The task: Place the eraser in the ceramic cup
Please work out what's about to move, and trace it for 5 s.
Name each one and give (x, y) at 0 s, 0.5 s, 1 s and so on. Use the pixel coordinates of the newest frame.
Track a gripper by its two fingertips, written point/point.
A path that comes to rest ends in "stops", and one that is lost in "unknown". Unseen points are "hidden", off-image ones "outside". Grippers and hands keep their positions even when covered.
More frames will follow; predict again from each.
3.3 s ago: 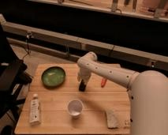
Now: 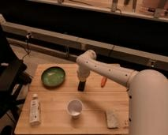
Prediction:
black eraser: (82, 86) (82, 86) (82, 86) (82, 86) (82, 86) (82, 86) (81, 84) (81, 82) (81, 80) (81, 77) (81, 77)
robot's right gripper: (86, 83)/(77, 79) (88, 84)/(74, 78) (88, 85)/(74, 78) (89, 88)/(76, 80) (87, 88)/(79, 84) (85, 87)/(81, 85) (85, 84)/(81, 82) (85, 81)/(81, 80) (85, 79)/(81, 77) (85, 77)/(81, 75) (85, 74)/(81, 72)

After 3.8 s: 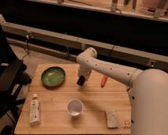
black eraser: (81, 81) (81, 78) (81, 77) (81, 76) (80, 76) (80, 75) (80, 76) (80, 78) (81, 80) (81, 82) (81, 84)
robot's right gripper: (85, 80)/(81, 78) (84, 77)/(81, 75) (85, 75)/(80, 73) (85, 74)/(81, 72) (85, 74)/(81, 72) (85, 74)/(80, 72) (85, 75)/(80, 73) (85, 76)/(80, 74) (85, 77)/(80, 76) (85, 79)/(80, 77) (84, 81)/(80, 79)

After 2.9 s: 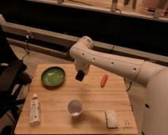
black eraser: (80, 75) (80, 77) (80, 79) (81, 81) (81, 83) (81, 86) (81, 88) (81, 90) (81, 92) (81, 94) (81, 95)
robot's right gripper: (85, 74)/(80, 73) (85, 76)/(80, 74) (85, 77)/(80, 75) (85, 78)/(80, 77) (85, 81)/(80, 79) (84, 84)/(79, 82) (84, 87)/(79, 85) (84, 89)/(79, 88) (85, 91)/(80, 89) (86, 92)/(81, 90) (86, 93)/(81, 91)

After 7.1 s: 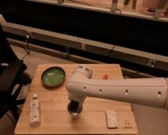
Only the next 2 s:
robot's right gripper: (79, 103)/(73, 101) (82, 103)/(72, 100) (86, 104)/(66, 97) (86, 103)/(68, 96) (87, 103)/(68, 95)

